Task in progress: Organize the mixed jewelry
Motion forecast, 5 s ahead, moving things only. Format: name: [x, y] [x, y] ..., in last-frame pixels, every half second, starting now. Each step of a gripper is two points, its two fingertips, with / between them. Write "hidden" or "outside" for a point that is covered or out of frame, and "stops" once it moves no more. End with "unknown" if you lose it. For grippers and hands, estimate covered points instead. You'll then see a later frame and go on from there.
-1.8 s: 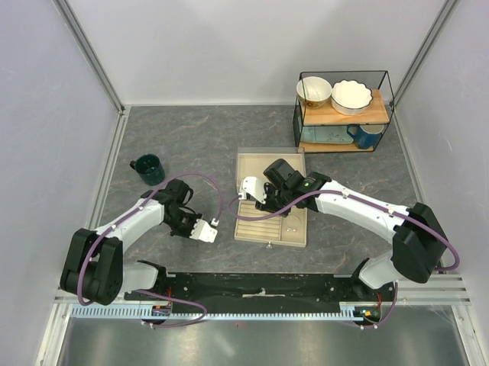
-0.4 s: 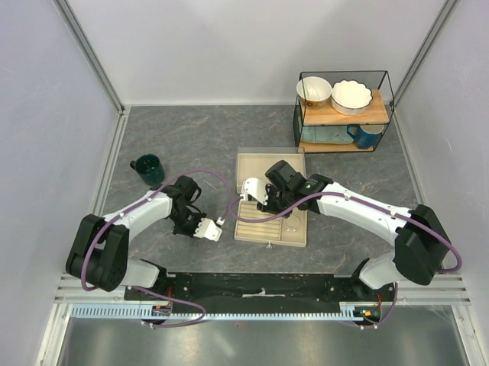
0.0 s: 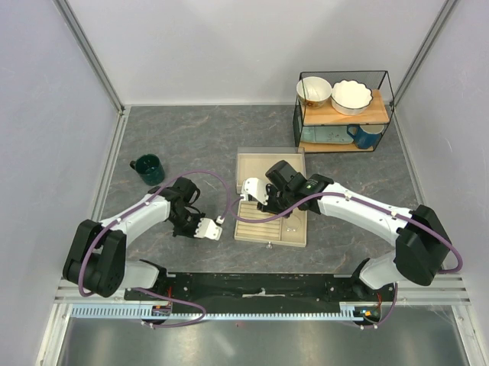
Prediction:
gold ring: hidden [209, 228] [231, 209] [240, 200] [242, 204] [244, 207] [244, 210] stops
robot's left gripper: [193, 237]/[193, 237] [204, 233]/[204, 233] [231, 210]/[231, 210] [239, 200]/[239, 200] [240, 207]/[240, 207] [241, 210]/[241, 210] [242, 212]/[242, 212] [242, 212]/[242, 212] [242, 212]/[242, 212] [241, 213]/[241, 213] [240, 215]/[239, 216]
robot's right gripper: [273, 212]/[273, 206] [274, 209]/[275, 203] [272, 197]/[274, 186] [265, 188]/[266, 172] [246, 201]/[242, 184] [248, 212]/[243, 198] [246, 209]/[241, 197] [246, 211]/[243, 201] [244, 214]/[241, 205] [242, 212]/[241, 210] [241, 213]/[241, 213]

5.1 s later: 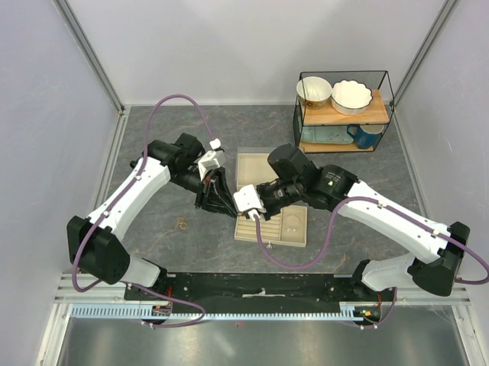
robot's left gripper: [239, 212]/[237, 214] [227, 200]/[226, 202] [221, 192]/[221, 194] [217, 176]/[218, 178] [210, 171]/[212, 173] [210, 171]/[212, 173] stops
robot's right gripper: [241, 213]/[241, 213] [251, 215]/[251, 215] [251, 211]/[251, 211] [251, 207]/[251, 207] [258, 213]/[258, 213] [257, 212]/[257, 212] stops

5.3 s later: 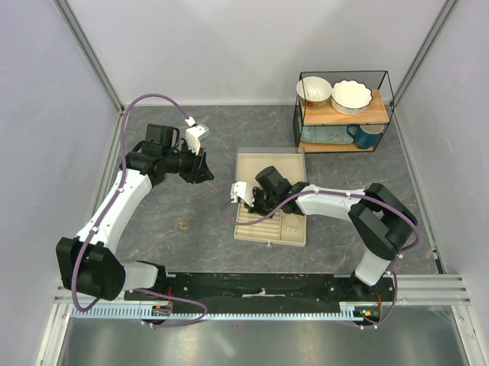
robot's left gripper: [211, 175]/[213, 177] [211, 175]/[213, 177] [211, 175]/[213, 177] [199, 192]/[205, 198] [188, 197]/[195, 206] [181, 203]/[187, 213] [176, 209]/[180, 218] [180, 209]/[181, 218] [182, 212]/[182, 220] [182, 210]/[182, 216] [179, 213]/[181, 220]
robot's right gripper: [255, 210]/[255, 210] [256, 211]/[256, 208] [256, 205]/[257, 199] [259, 192]/[262, 179] [268, 194]/[272, 183] [269, 203]/[273, 192] stops

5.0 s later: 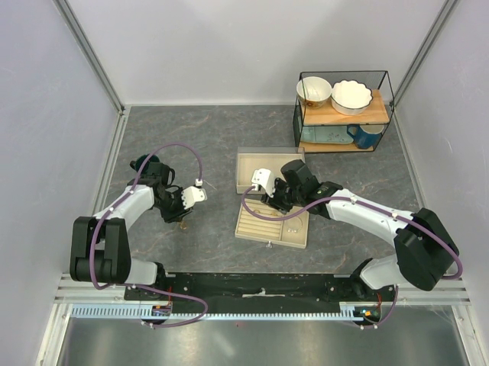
gold ring: [181, 222] [182, 223] [182, 223] [187, 210] [196, 186] [208, 175] [221, 167] [225, 165] stops
robot's left gripper: [179, 213]/[181, 220] [180, 213]/[182, 220] [181, 212]/[182, 219] [183, 218]/[183, 218] [191, 190]/[191, 190] [219, 168]/[219, 168] [222, 164]/[222, 164] stops
robot's right gripper: [269, 205]/[272, 196] [269, 205]/[272, 196] [269, 205]/[272, 196] [269, 206]/[272, 197] [265, 200]/[268, 191] [242, 179]/[246, 168] [233, 179]/[237, 170] [227, 174]/[231, 167] [224, 169]/[226, 165] [224, 168]/[225, 166] [226, 166]/[226, 166]

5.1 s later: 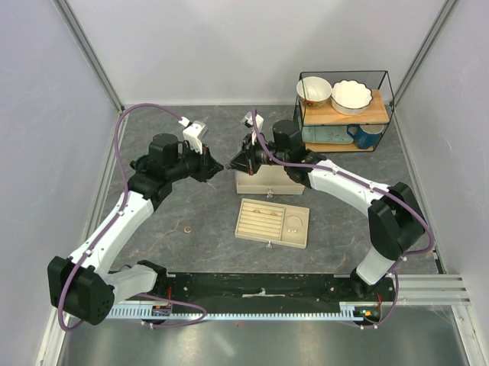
gold ring: [226, 168] [232, 168] [233, 180] [233, 183] [233, 184] [233, 185] [234, 185] [235, 185] hidden hidden hidden
robot's left gripper: [222, 166]/[223, 166] [220, 166]/[230, 176] [228, 176]/[232, 186] [231, 181]/[232, 186] [232, 183]/[232, 188] [232, 184]/[233, 186] [233, 186]/[233, 186] [233, 186]/[233, 186] [240, 177]/[240, 177] [253, 211]/[253, 211] [252, 215]/[252, 215]
robot's right gripper: [227, 166]/[227, 166] [233, 169]/[233, 169] [234, 180]/[234, 180] [235, 186]/[235, 186] [235, 186]/[235, 186] [235, 186]/[235, 186] [235, 187]/[235, 187] [236, 190]/[236, 182] [258, 176]/[263, 161] [289, 167]/[301, 156] [310, 164]/[323, 157]

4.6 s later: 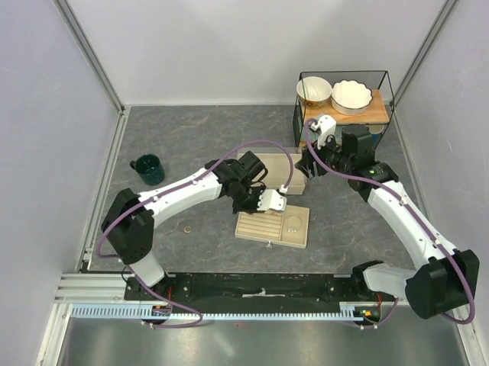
robot's left gripper: [252, 213]/[252, 213] [253, 216]/[253, 216] [254, 218]/[254, 218] [256, 217]/[256, 217] [256, 219]/[256, 219] [257, 219]/[256, 220] [256, 211]/[254, 217] [211, 199]/[213, 206] [187, 216]/[190, 222] [184, 218]/[187, 223] [183, 222]/[186, 226]
robot's right gripper: [296, 164]/[309, 155] [312, 163]/[325, 157] [314, 165]/[327, 159] [314, 168]/[327, 162] [314, 170]/[327, 164] [315, 169]/[328, 163] [315, 169]/[328, 163] [315, 169]/[328, 163] [311, 174]/[324, 167] stops

